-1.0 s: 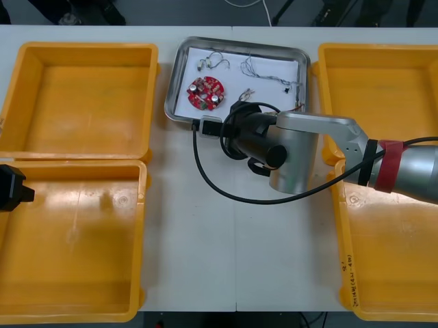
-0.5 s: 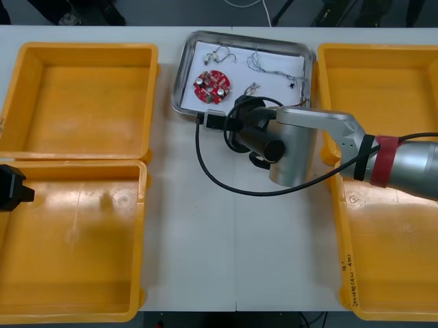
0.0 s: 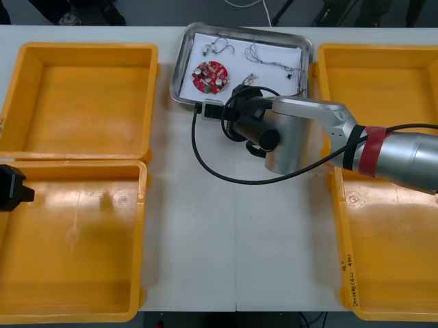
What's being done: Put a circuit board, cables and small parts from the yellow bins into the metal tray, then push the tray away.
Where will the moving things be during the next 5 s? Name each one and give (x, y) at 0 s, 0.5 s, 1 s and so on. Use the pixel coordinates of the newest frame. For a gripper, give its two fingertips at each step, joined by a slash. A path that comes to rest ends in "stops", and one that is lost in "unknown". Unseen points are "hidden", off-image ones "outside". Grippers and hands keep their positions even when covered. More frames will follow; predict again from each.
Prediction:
robot's right gripper: (231, 109)/(232, 105) (230, 108)/(231, 104) (229, 105)/(230, 101) (229, 109)/(231, 93) (228, 118)/(232, 102) (224, 129)/(228, 113) (246, 145)/(252, 127) (286, 156)/(298, 138) (342, 154)/(362, 145) (404, 155)/(427, 158) (425, 165)/outside

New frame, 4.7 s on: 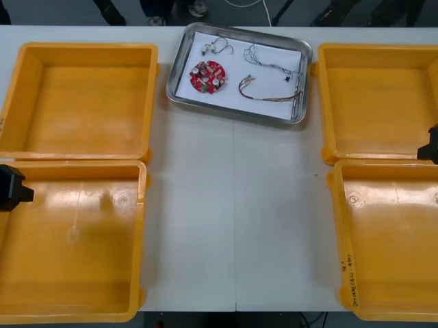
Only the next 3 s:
robot's right gripper: (419, 156)/outside (427, 164)/outside (426, 161)/outside (423, 163)/outside (420, 171)/outside stops

